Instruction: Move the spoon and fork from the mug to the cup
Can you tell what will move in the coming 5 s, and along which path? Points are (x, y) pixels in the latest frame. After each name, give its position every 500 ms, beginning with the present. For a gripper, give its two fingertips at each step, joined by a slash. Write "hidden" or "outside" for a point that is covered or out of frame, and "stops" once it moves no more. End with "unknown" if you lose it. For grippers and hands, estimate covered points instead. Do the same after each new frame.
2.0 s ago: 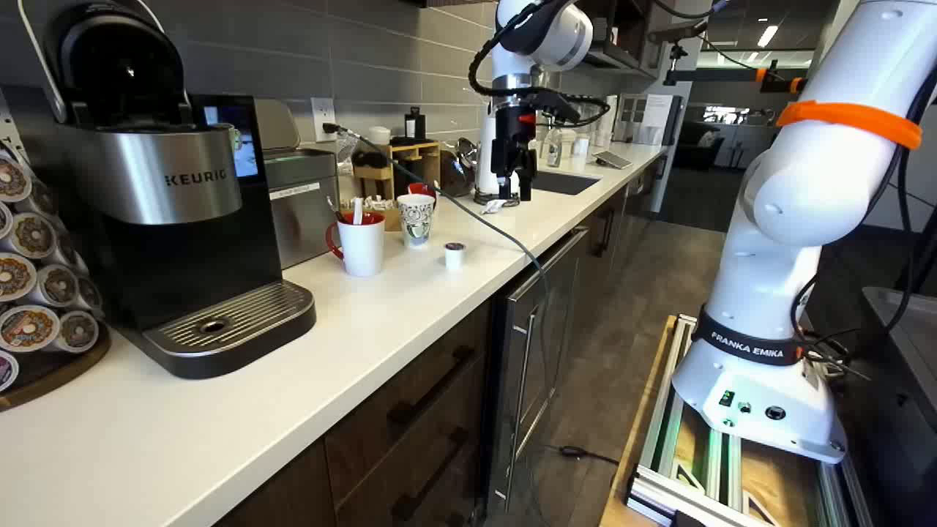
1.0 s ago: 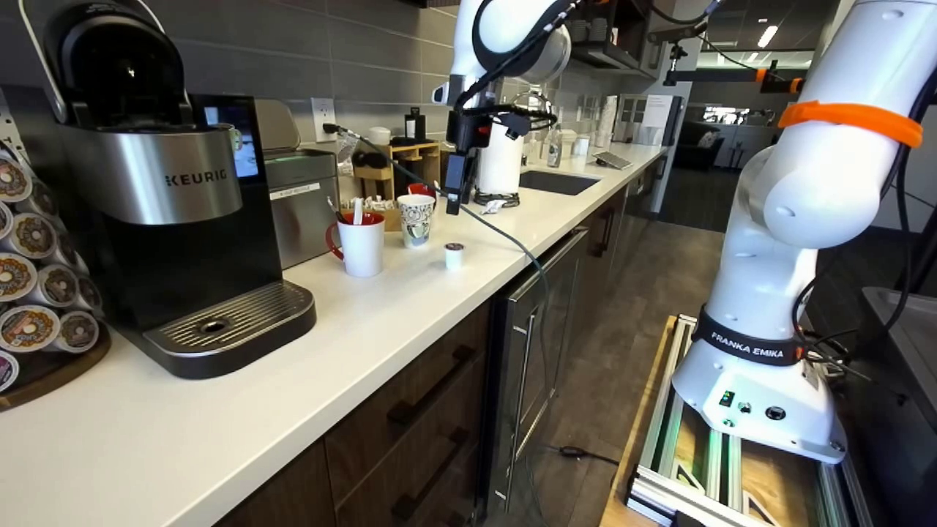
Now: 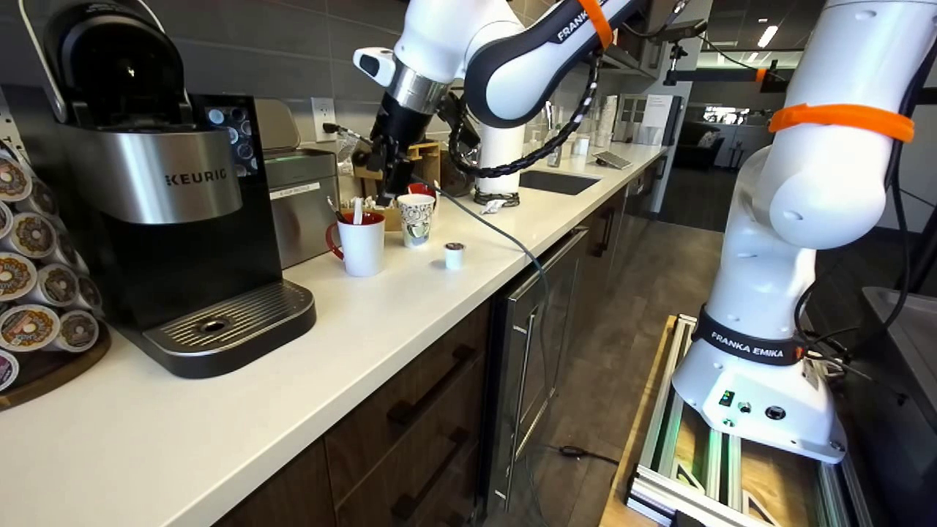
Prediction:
white plastic utensil: (356, 234) (356, 234) (354, 234) (352, 218) (384, 121) (411, 102) (427, 139) (425, 175) (427, 195) (425, 200) (423, 206)
gripper: (371, 170)/(381, 203) (359, 185)/(367, 208) (356, 202)/(357, 206) (354, 188)/(354, 189) (381, 61)/(381, 61) (443, 57)/(443, 57) (436, 112)/(436, 113) (432, 140)/(432, 141) (431, 168)/(431, 168) (425, 168)/(418, 173) (414, 138)/(402, 151)

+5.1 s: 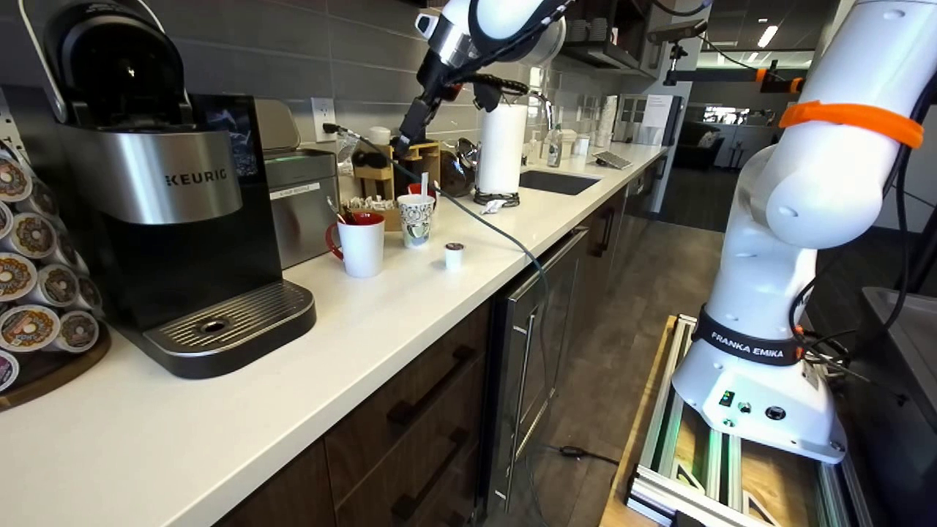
metal utensil: (348, 231) (348, 231) (348, 231) (348, 231) (348, 231) (348, 231) (348, 231) (349, 231) (351, 218) (343, 156) (385, 115)
gripper: (412, 139)/(400, 153) (391, 168)/(376, 181) (370, 190)/(349, 196) (370, 183)/(351, 190) (368, 199)/(355, 206) (355, 201)/(342, 208) (351, 201)/(341, 206) (349, 208)/(346, 209) (334, 199)/(331, 201) (326, 116)/(323, 116) (381, 76)/(378, 76)

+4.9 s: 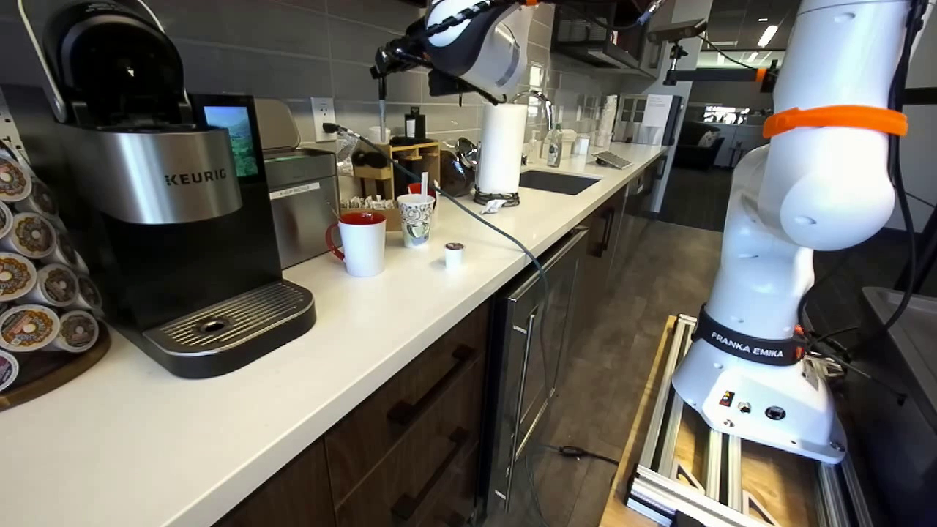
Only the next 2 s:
metal utensil: (382, 111) (403, 139) (414, 164) (413, 188) (418, 205)
gripper: (375, 74)/(371, 74) (397, 104)/(394, 104) (407, 129)/(404, 129) (407, 146)/(404, 146) (410, 144)/(392, 146)

